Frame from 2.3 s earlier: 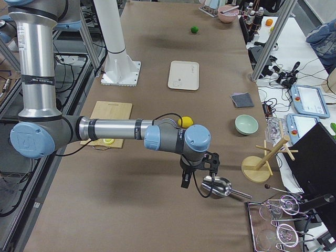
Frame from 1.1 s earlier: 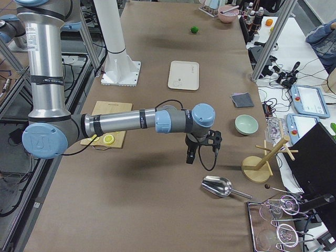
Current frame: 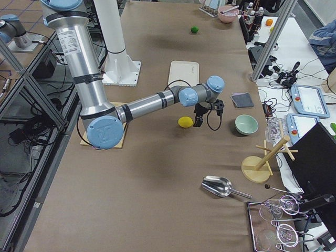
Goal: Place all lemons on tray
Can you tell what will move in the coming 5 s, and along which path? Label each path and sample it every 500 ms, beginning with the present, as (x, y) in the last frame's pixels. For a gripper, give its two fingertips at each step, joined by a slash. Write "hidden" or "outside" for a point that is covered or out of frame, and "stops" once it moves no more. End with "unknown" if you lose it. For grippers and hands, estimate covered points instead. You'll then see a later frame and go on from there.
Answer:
yellow lemon: (185, 122) (185, 122) (185, 122) (185, 122) (188, 118) (191, 107) (190, 95) (189, 83) (185, 80) stops
left gripper: (197, 127)/(198, 123) (193, 127)/(195, 122) (190, 127)/(192, 122) (188, 127)/(189, 121) (189, 123)/(190, 116) (192, 112)/(193, 105) (191, 100)/(192, 93) (189, 87)/(190, 81) (186, 84)/(187, 78) (188, 86)/(190, 79) (193, 88)/(195, 82)
right gripper: outside (198, 16)/(198, 14) (196, 20)/(196, 18) (195, 25)/(195, 22) (194, 28)/(194, 25) (194, 30)/(194, 27) (195, 31)/(195, 27) (195, 31)/(195, 28) (194, 32)/(195, 28) (196, 31)/(197, 26) (199, 28)/(199, 25)

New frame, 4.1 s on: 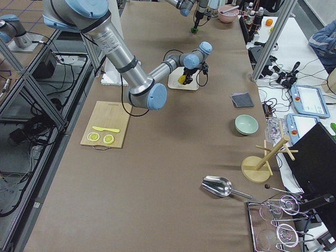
green lime: (194, 30) (197, 28) (199, 26) (199, 28) (195, 42) (190, 55) (187, 63) (185, 65) stops
left gripper: (185, 84)/(186, 77) (190, 86)/(191, 80) (195, 88)/(196, 83) (197, 94)/(199, 89) (193, 111)/(194, 105) (189, 127)/(190, 122) (189, 145)/(190, 140) (192, 161)/(193, 156) (190, 169)/(191, 165) (189, 176)/(190, 172) (188, 177)/(189, 173)
right gripper: (194, 32)/(195, 28) (197, 30)/(197, 26) (199, 28)/(200, 24) (200, 29)/(200, 26) (195, 43)/(195, 39) (190, 56)/(191, 52) (187, 64)/(187, 60) (188, 63)/(189, 59) (196, 54)/(196, 51) (202, 48)/(203, 45) outside

